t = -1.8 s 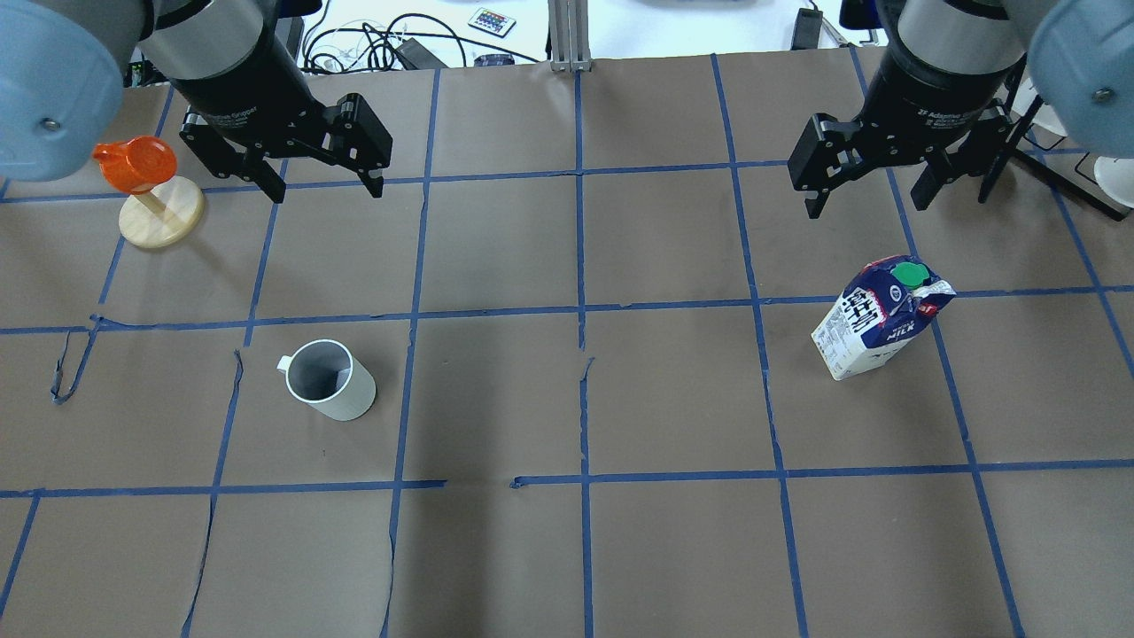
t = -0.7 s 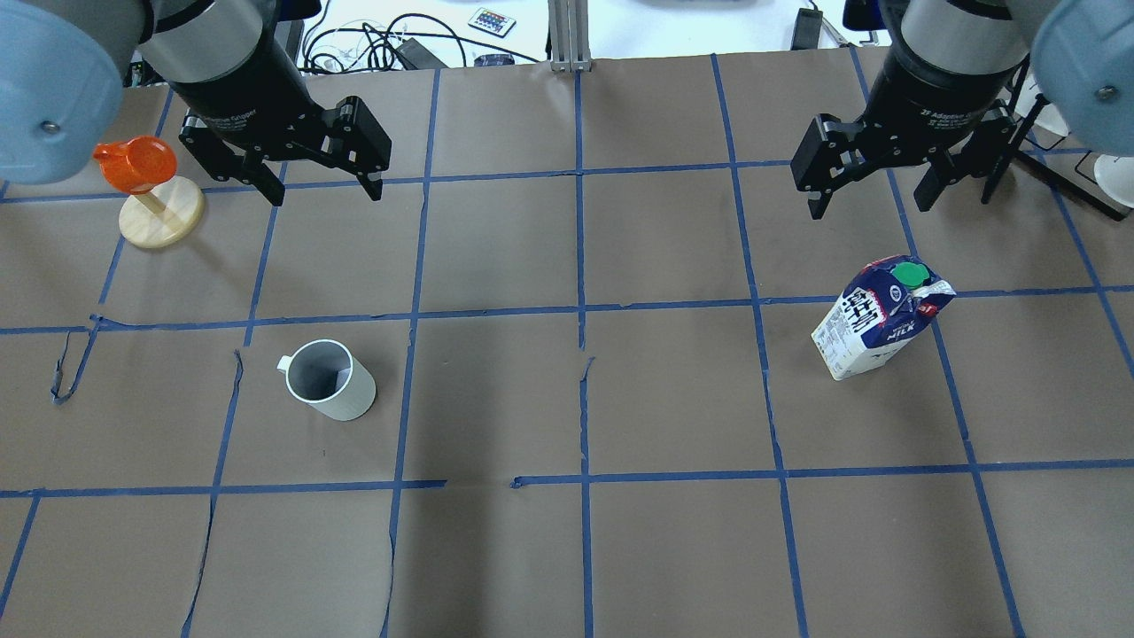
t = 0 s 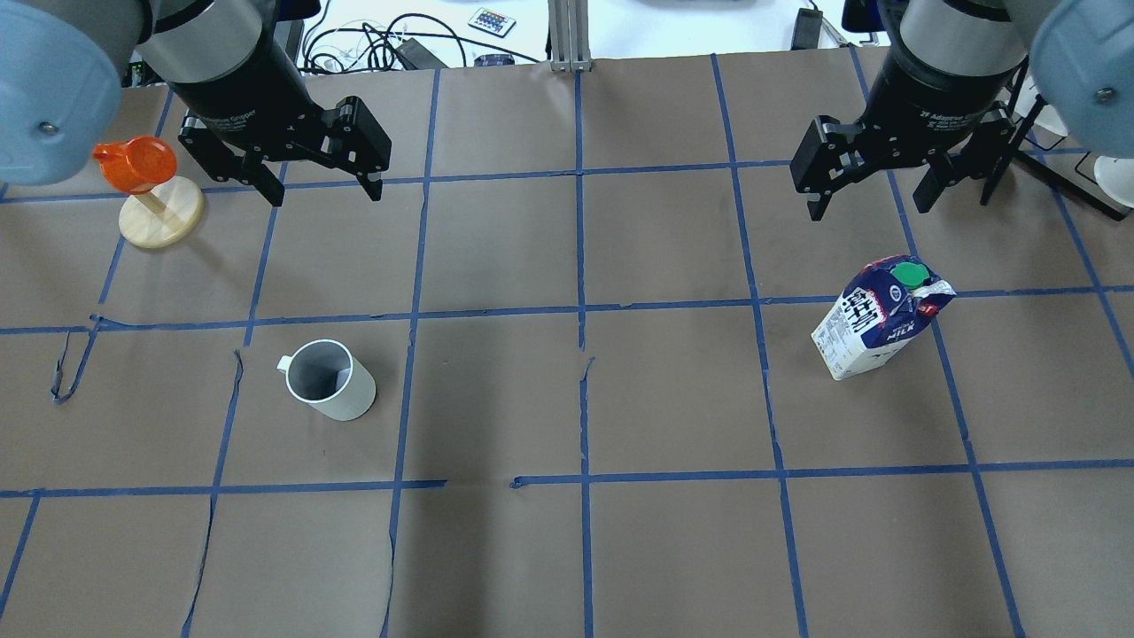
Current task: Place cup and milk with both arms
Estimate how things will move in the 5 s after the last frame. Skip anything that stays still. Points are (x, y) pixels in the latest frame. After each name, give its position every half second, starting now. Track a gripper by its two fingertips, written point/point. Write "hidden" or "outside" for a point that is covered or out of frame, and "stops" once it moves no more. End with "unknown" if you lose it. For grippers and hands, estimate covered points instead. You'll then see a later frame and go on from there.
robot's left gripper: (285, 200)/(375, 193) (285, 200)/(375, 193) (285, 199)/(375, 193) (284, 198)/(373, 191) (278, 197)/(368, 190) (221, 219)/(307, 203) (216, 328)/(287, 295) (249, 384)/(310, 342) (262, 411)/(321, 367) (249, 387)/(309, 342) (254, 412)/(316, 367)
robot's right gripper: (817, 214)/(914, 207) (816, 215)/(913, 209) (829, 232)/(923, 227) (880, 238)/(968, 227) (883, 256)/(963, 235) (874, 275)/(949, 252) (878, 294)/(950, 274) (885, 303)/(941, 289) (886, 294)/(941, 280) (880, 289)/(934, 276) (887, 290)/(920, 282)

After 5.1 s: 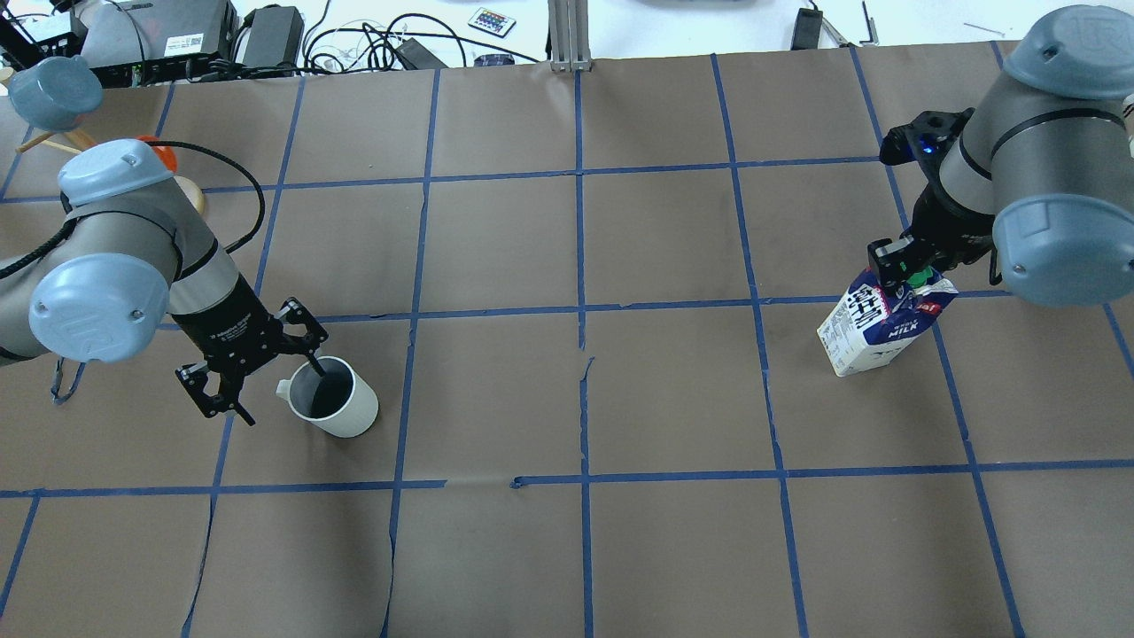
white mug: (331, 397) (331, 397) (326, 381) (336, 315) (401, 255) (487, 208) (552, 201) (569, 215) (573, 222) stops
blue and white milk carton: (882, 317) (887, 291) (884, 273) (880, 271) (870, 264) (855, 257) (850, 264) (849, 266) (819, 235) (762, 205) (705, 191)
robot's left gripper: (256, 418)/(318, 374) (275, 418)/(311, 393) (292, 400)/(294, 398) (291, 325)/(293, 323) (365, 267)/(367, 265) (464, 219)/(465, 217) (533, 211)/(534, 209) (555, 224)/(555, 222) (551, 241)/(570, 212) (504, 190)/(541, 133) (413, 184)/(472, 131)
robot's right gripper: (888, 290)/(920, 282) (894, 263)/(924, 256) (890, 237)/(921, 231) (887, 237)/(918, 232) (879, 233)/(910, 230) (862, 223)/(893, 220) (856, 230)/(887, 227) (855, 231)/(885, 229) (839, 208)/(869, 204) (760, 161)/(789, 158) (704, 154)/(732, 152)

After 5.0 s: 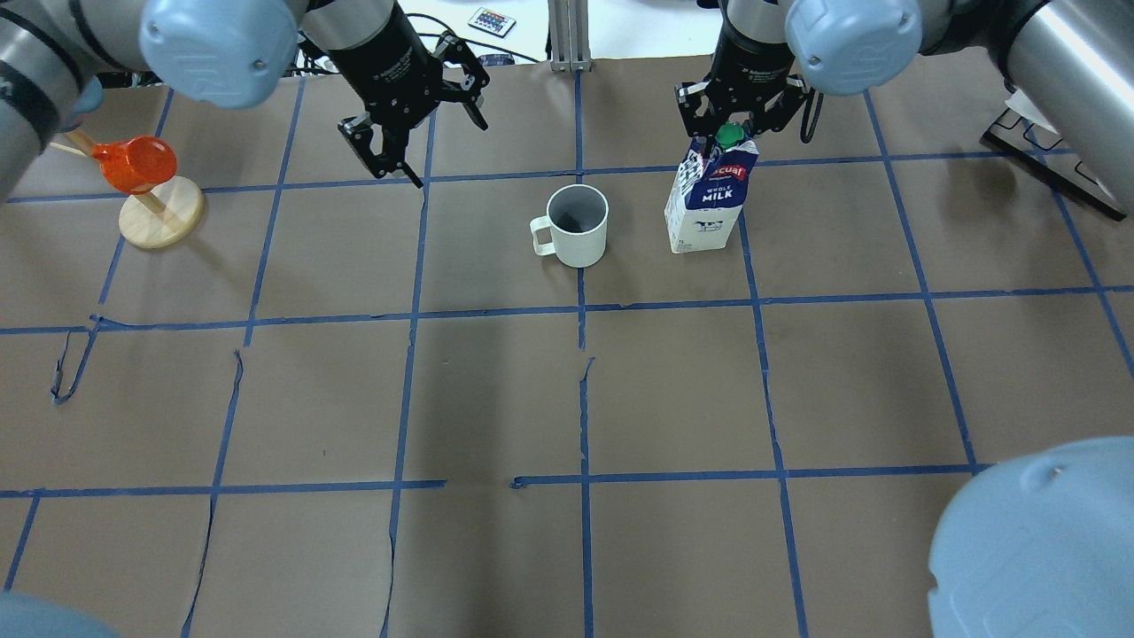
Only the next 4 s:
blue and white milk carton: (709, 191) (678, 192) (663, 192) (649, 193) stops
robot's left gripper: (421, 181)/(478, 128) (339, 228)/(418, 199) (290, 241)/(375, 233) (281, 233)/(365, 233) stops
robot's right gripper: (708, 154)/(736, 152) (670, 160)/(697, 160) (653, 163)/(680, 164) (640, 164)/(666, 165) (627, 153)/(688, 156) (675, 133)/(754, 134) (734, 169)/(821, 166) (763, 209)/(854, 206) (765, 185)/(859, 183)

